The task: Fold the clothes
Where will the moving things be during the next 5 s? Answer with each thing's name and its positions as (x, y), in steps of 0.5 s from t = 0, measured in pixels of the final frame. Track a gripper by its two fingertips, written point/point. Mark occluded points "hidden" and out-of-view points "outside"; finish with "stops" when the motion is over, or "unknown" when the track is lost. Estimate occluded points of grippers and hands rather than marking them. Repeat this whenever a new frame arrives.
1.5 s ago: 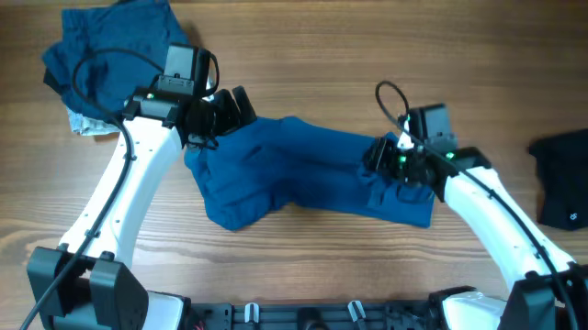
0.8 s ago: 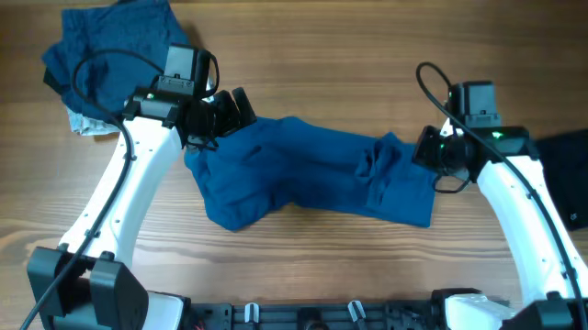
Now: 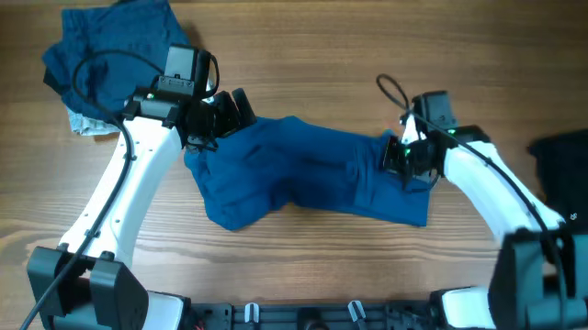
blue polo shirt: (301, 171) (301, 171) (301, 171) (301, 171) (331, 168) (324, 166) (319, 166) stops
robot's right gripper: (383, 162)/(384, 163) (426, 161)/(459, 179) (398, 173)/(424, 184) (407, 175)/(407, 175) (450, 170)/(451, 170) (419, 153)/(420, 153) (365, 150)/(384, 154) (383, 113)/(405, 119) (391, 135)/(391, 135) (371, 137)/(371, 137) (361, 161)/(363, 161)

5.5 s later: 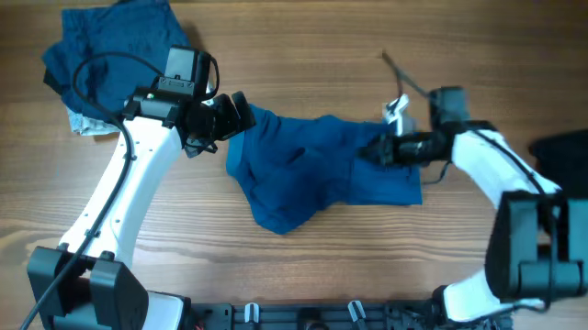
blue polo shirt: (317, 166) (317, 166) (317, 166) (317, 166) (317, 166) (321, 167) (324, 168) (314, 168) (304, 164) (294, 159) (301, 159)
robot's left gripper: (210, 137)/(250, 118) (210, 140)/(250, 120) (207, 144)/(248, 130) (226, 156)/(262, 151) (226, 159)/(261, 153) (251, 165)/(284, 163) (266, 164)/(276, 163) (252, 166)/(253, 166) (192, 133)/(193, 133) (282, 141)/(283, 141) (298, 141)/(299, 141)
robot's right gripper: (358, 153)/(362, 154) (357, 142)/(360, 143) (367, 113)/(388, 111) (367, 131)/(391, 128) (367, 132)/(390, 130) (367, 133)/(390, 131) (367, 137)/(391, 135) (368, 138)/(393, 136) (378, 136)/(411, 138) (381, 137)/(415, 142) (369, 155)/(392, 162)

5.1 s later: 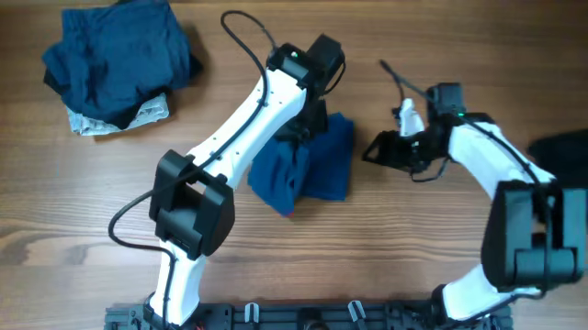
blue polo shirt: (302, 159) (307, 158) (311, 158) (310, 153) (310, 151) (310, 151) (313, 151) (319, 151) stops
robot's left gripper: (300, 135)/(301, 135) (310, 129)/(311, 129) (320, 136)/(347, 136) (282, 124)/(324, 120) (223, 143)/(262, 132) (244, 158)/(283, 149) (249, 151)/(287, 142) (250, 148)/(288, 139) (251, 147)/(289, 138) (250, 148)/(289, 138) (226, 146)/(265, 132)
robot's right gripper: (363, 157)/(381, 162) (338, 164)/(347, 166) (334, 163)/(350, 168) (393, 126)/(417, 137) (337, 133)/(352, 135) (328, 146)/(343, 149) (339, 149)/(340, 149) (370, 159)/(371, 159) (338, 170)/(368, 182) (336, 160)/(364, 160) (332, 167)/(353, 160)

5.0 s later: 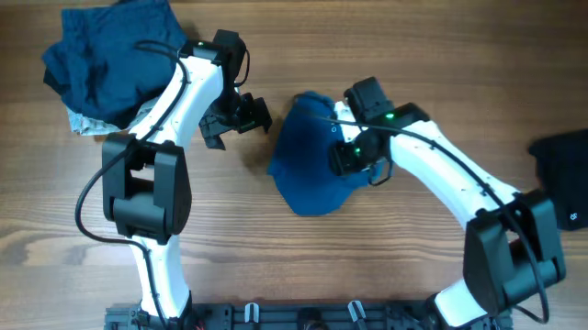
blue polo shirt: (322, 154) (322, 155) (319, 156) (317, 157) (316, 157) (316, 159) (321, 157) (326, 156) (327, 155) (323, 156) (311, 163)
robot's right gripper: (332, 167)/(353, 160) (341, 170)/(342, 170) (326, 166)/(327, 166) (311, 190)/(331, 187) (318, 179)/(328, 177) (306, 193)/(317, 190) (336, 138)/(341, 138) (310, 139)/(310, 139) (318, 120)/(319, 120) (307, 154)/(308, 155) (288, 195)/(290, 196)

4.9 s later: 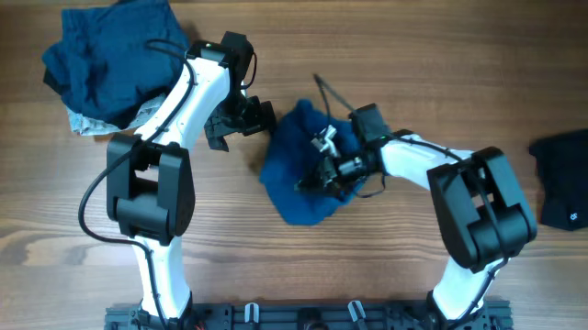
blue polo shirt: (312, 162) (307, 168) (308, 167) (310, 166) (312, 165) (320, 159) (307, 129) (272, 77) (228, 47) (171, 35) (141, 34)
robot's left gripper: (230, 148)/(270, 135) (230, 146)/(270, 135) (233, 128)/(273, 125) (263, 140)/(293, 145) (278, 156)/(300, 159) (304, 157)/(305, 157) (270, 110)/(271, 109) (245, 76)/(247, 75) (213, 30)/(216, 29) (143, 8)/(145, 6) (112, 21)/(114, 19)
robot's right gripper: (295, 189)/(296, 191) (287, 193)/(299, 199) (336, 148)/(364, 161) (338, 154)/(367, 165) (340, 157)/(370, 167) (348, 162)/(381, 176) stops

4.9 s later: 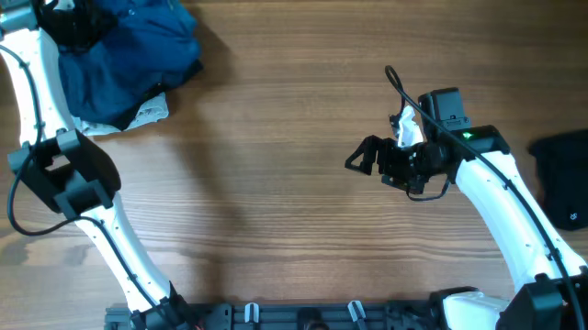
blue polo shirt: (141, 37) (141, 26) (146, 27) (131, 29) (126, 39) (108, 47) (105, 52) (105, 55) (110, 54) stops
robot's left gripper: (112, 22)/(114, 20) (116, 4)/(118, 2) (123, 1)/outside outside (98, 12)/(101, 10) (69, 47)/(73, 44) (37, 67)/(73, 40) (69, 2)/(69, 2) (101, 30)/(102, 29) outside (121, 51)/(125, 47)

